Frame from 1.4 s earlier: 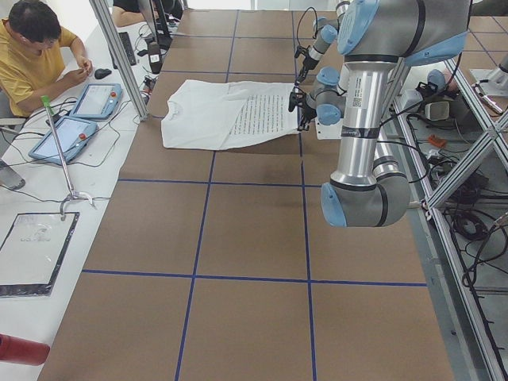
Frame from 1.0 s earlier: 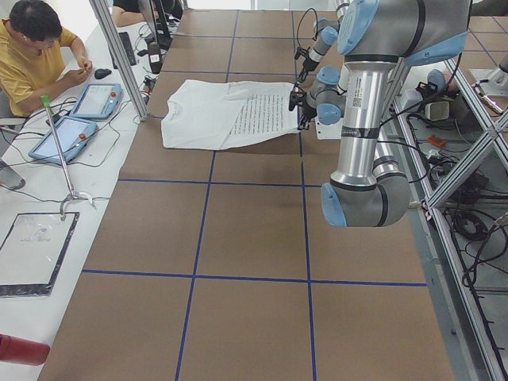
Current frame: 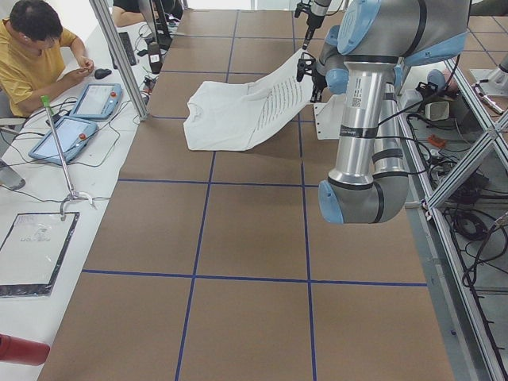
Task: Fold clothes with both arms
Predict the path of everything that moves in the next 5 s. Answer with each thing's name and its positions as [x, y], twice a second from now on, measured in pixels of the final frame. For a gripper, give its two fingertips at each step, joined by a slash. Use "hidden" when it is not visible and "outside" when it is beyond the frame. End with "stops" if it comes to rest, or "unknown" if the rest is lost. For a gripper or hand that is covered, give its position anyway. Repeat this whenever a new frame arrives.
white printed T-shirt: [246, 109] [240, 111] [234, 113] [230, 115] [228, 117] [225, 118] stops
robot's left gripper: [312, 102]/[312, 102] [296, 96]/[296, 95] [258, 100]/[258, 100] [226, 112]/[226, 112] [207, 126]/[207, 126] [197, 135]/[197, 134] [194, 138]/[195, 137] [202, 141]/[208, 131] [232, 155]/[238, 140] [248, 156]/[252, 144] [251, 150]/[252, 144]
robot's right gripper: [303, 50]/[304, 50] [287, 43]/[287, 43] [254, 39]/[254, 39] [230, 49]/[230, 49] [221, 66]/[221, 66] [222, 72]/[222, 72] [218, 76]/[220, 72] [215, 68]/[219, 58] stops

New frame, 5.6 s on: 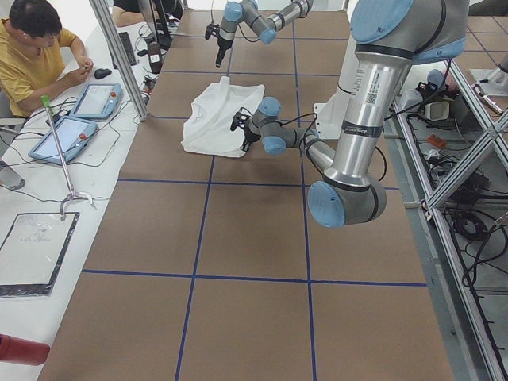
white printed T-shirt: [222, 119] [214, 131] [205, 142] [191, 152] [190, 153] [190, 153] [190, 153] [190, 153] [202, 145] [217, 134] [233, 124]
robot's left gripper: [242, 150]/[242, 149] [209, 170]/[210, 170] [167, 174]/[168, 174] [147, 174]/[153, 169] [155, 171]/[169, 161] [160, 170]/[174, 159] [165, 170]/[177, 159] [166, 173]/[179, 161] [166, 174]/[179, 162] [168, 173]/[181, 161] [173, 171]/[185, 158]
robot's right gripper: [218, 68]/[222, 57] [221, 72]/[226, 62] [225, 75]/[230, 65] [228, 81]/[235, 72] [222, 98]/[233, 93] [222, 115]/[233, 109] [229, 120]/[238, 115] [231, 119]/[238, 115] [234, 118]/[234, 117] [240, 107]/[240, 106] [265, 91]/[266, 90]

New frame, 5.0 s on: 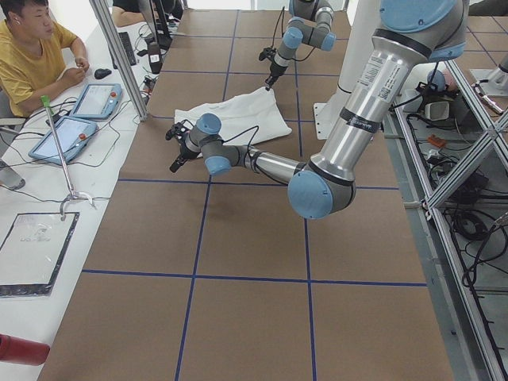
robot's left gripper: [173, 170]/[185, 158] [182, 163]/[194, 149] [187, 160]/[199, 147] [189, 161]/[201, 148] stops
robot's right gripper: [266, 91]/[267, 90] [276, 91]/[279, 88] [255, 86]/[261, 77] [235, 101]/[243, 89] [226, 115]/[234, 102] [228, 117]/[235, 104] [231, 114]/[237, 100] [232, 104]/[236, 88] [238, 88]/[241, 72] [245, 89]/[248, 75] [253, 108]/[255, 94]

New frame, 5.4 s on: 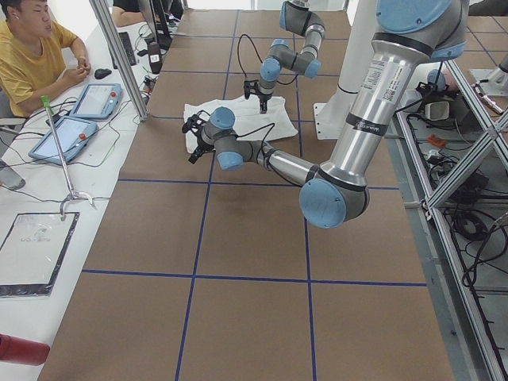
robot's left gripper: [192, 161]/[204, 147] [192, 161]/[204, 147] [193, 161]/[205, 147] [193, 161]/[205, 147] [193, 161]/[205, 147] [193, 161]/[205, 147] [193, 161]/[205, 147] [193, 161]/[205, 147] [193, 160]/[205, 147] [196, 157]/[208, 143] [223, 133]/[232, 117]
robot's right gripper: [261, 113]/[260, 102] [267, 114]/[266, 105] [268, 113]/[267, 104] [267, 109]/[267, 108] [268, 110]/[268, 108] [271, 114]/[270, 106] [271, 112]/[270, 108] [268, 105]/[268, 105] [271, 91]/[271, 91] [267, 93]/[266, 84] [259, 82]/[258, 70]

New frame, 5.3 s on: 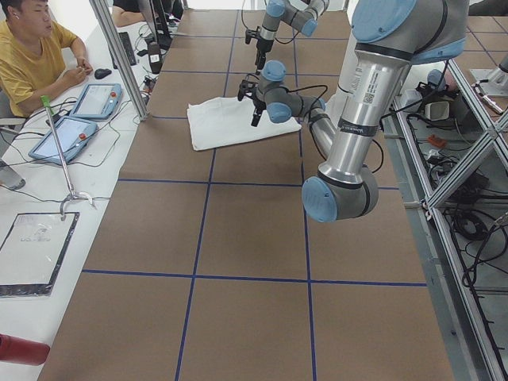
robot's left gripper: [254, 126]/[259, 109] [291, 134]/[291, 118] [297, 133]/[296, 124] [297, 131]/[296, 121] [296, 132]/[296, 122] [296, 132]/[296, 123] [296, 131]/[295, 124] [295, 129]/[295, 125] [293, 126]/[293, 126] [291, 128]/[291, 128] [292, 130]/[292, 130]
robot's right gripper: [257, 76]/[256, 67] [256, 70]/[256, 63] [256, 70]/[255, 63] [256, 71]/[255, 63] [256, 71]/[255, 64] [256, 71]/[255, 64] [256, 71]/[255, 64] [256, 71]/[255, 64] [255, 71]/[256, 64] [260, 78]/[265, 73] [269, 86]/[276, 81]

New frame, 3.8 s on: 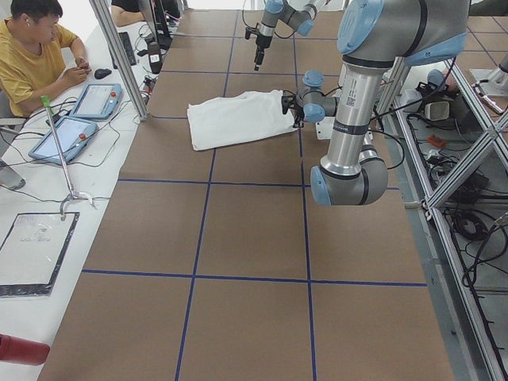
white printed T-shirt: [242, 120] [241, 121] [240, 122] [240, 122] [240, 122] [240, 122] [240, 122] [241, 122] [242, 121] [248, 119] [255, 116]
robot's left gripper: [294, 127]/[294, 127] [291, 126]/[291, 126] [291, 129]/[291, 129] [292, 130]/[292, 130] [294, 129]/[294, 129] [294, 129]/[294, 129] [294, 129]/[294, 129] [294, 129]/[294, 129] [294, 128]/[294, 128] [297, 119]/[297, 119] [303, 98]/[303, 98]
robot's right gripper: [255, 71]/[255, 64] [257, 74]/[260, 68] [265, 82]/[270, 77] [274, 92]/[281, 87] [278, 98]/[285, 93] [280, 102]/[288, 96] [280, 104]/[286, 100] [281, 103]/[285, 100] [283, 97]/[284, 97] [286, 88]/[286, 88] [293, 69]/[294, 69]

